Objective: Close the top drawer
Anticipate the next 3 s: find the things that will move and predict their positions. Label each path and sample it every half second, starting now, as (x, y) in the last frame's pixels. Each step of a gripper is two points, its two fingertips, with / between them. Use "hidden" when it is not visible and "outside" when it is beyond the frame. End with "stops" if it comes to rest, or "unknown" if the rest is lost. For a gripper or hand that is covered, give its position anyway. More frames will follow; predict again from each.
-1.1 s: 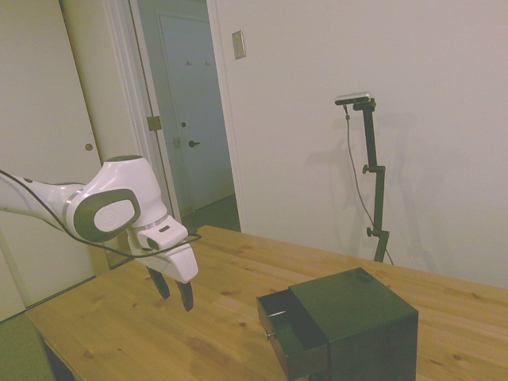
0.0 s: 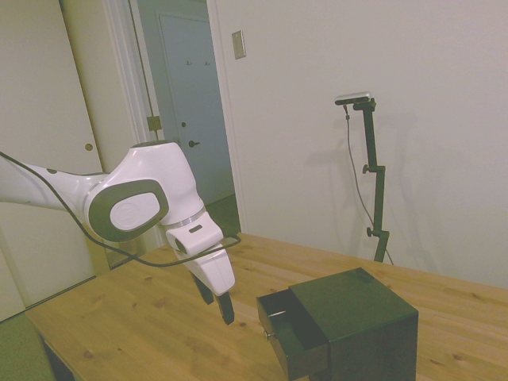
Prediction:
black drawer with silver knob: (316, 321) (316, 321) (316, 321) (316, 321) (328, 316) (343, 311) (348, 309)
robot gripper: (210, 303)/(229, 323) (227, 300)/(247, 320) (233, 309)/(246, 323) (248, 313)/(253, 319) (269, 312)/(272, 315) (289, 309)/(292, 312) (297, 309)/(300, 312)

